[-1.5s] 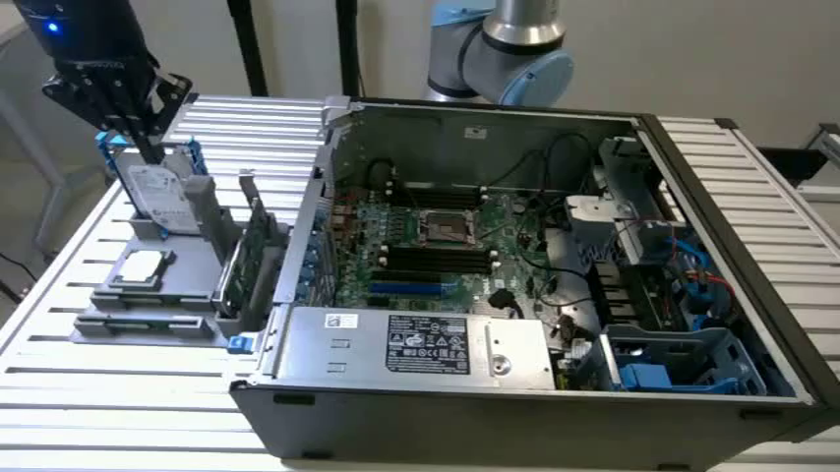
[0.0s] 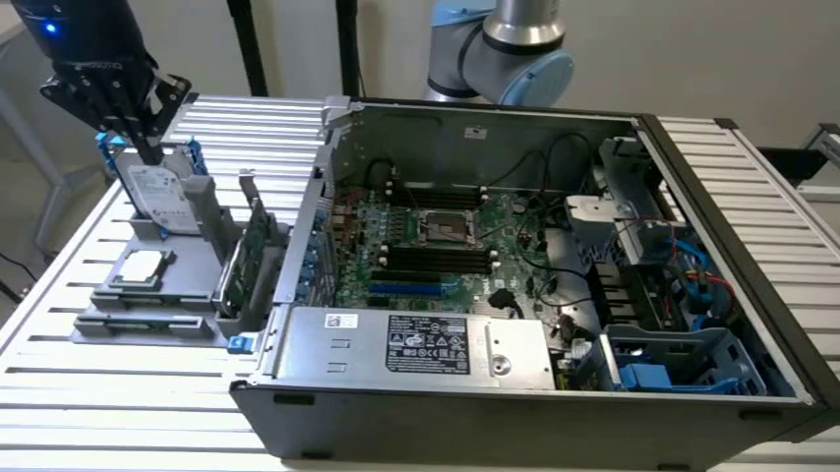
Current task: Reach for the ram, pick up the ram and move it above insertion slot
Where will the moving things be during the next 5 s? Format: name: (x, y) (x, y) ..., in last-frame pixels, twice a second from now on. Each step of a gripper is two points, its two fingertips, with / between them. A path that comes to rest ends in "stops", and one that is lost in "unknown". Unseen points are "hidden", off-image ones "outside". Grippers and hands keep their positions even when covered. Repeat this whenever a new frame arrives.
gripper: (160, 160)/(160, 160) (153, 173)/(152, 173) (143, 187)/(143, 187) (132, 197)/(131, 197) (118, 202)/(118, 202) (106, 206)/(105, 206) (98, 210)/(98, 210) stops

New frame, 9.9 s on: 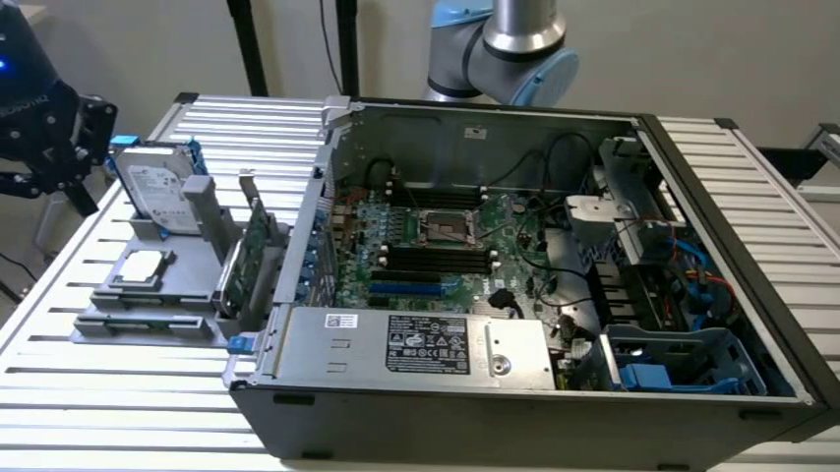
gripper: (93, 211)/(92, 212) (92, 212)/(91, 212) (92, 212)/(91, 212) (92, 212)/(91, 213) (95, 213)/(94, 213) (96, 214)/(96, 214) (98, 215)/(97, 215) (97, 217)/(97, 217) (95, 220)/(94, 222) (100, 215)/(88, 236) (105, 219)/(90, 246)

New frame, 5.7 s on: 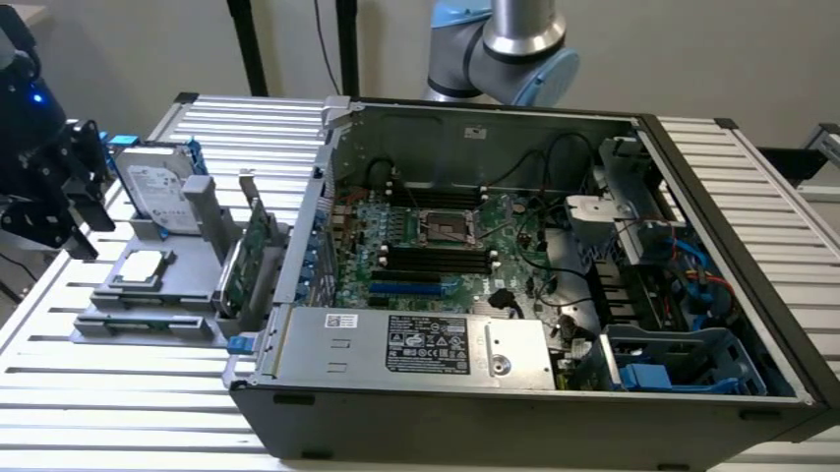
gripper: (109, 232)/(94, 259) (112, 241)/(97, 268) (115, 248)/(101, 275) (117, 255)/(104, 283) (120, 263)/(107, 290) (123, 270)/(110, 297) (126, 276)/(114, 303) (129, 281)/(117, 309) (132, 287)/(121, 314) (135, 292)/(124, 319) (138, 297)/(128, 324)

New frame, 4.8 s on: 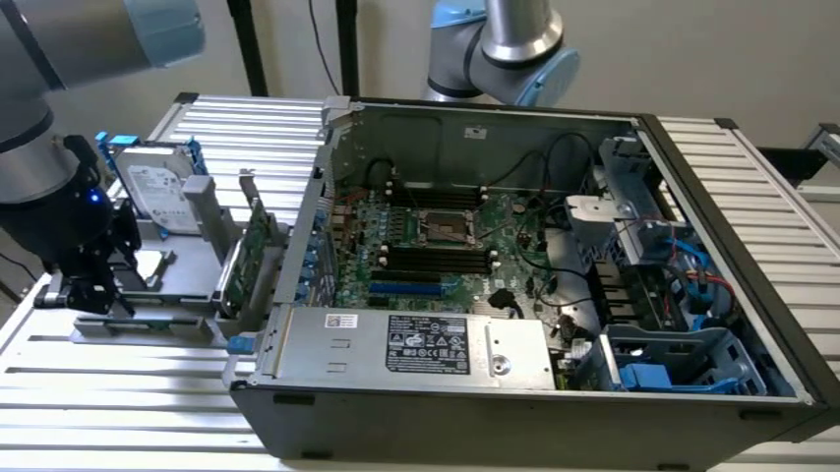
gripper: (137, 295)/(126, 322) (140, 300)/(131, 327) (145, 306)/(136, 332) (147, 311)/(138, 337) (149, 314)/(141, 340) (150, 315)/(142, 341) (149, 324)/(146, 334) stops

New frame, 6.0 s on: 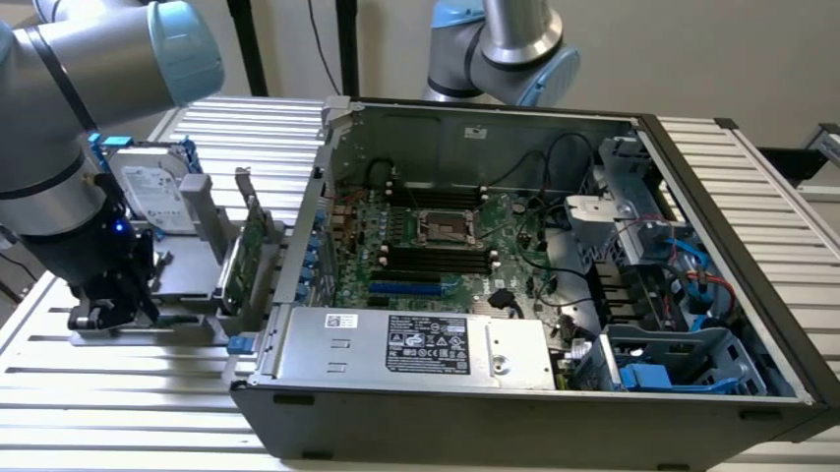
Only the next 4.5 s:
green RAM stick: (139, 323) (134, 313) (129, 304) (124, 295) (122, 283) (121, 269) (120, 255) (118, 238) (126, 225) (134, 216)
gripper: (148, 325)/(147, 327) (144, 319)/(144, 321) (139, 309)/(138, 311) (133, 298)/(132, 300) (127, 284)/(126, 286) (132, 269)/(130, 272) (138, 254)/(137, 256) (140, 237)/(140, 239) (147, 220)/(146, 222) (167, 211)/(166, 213)

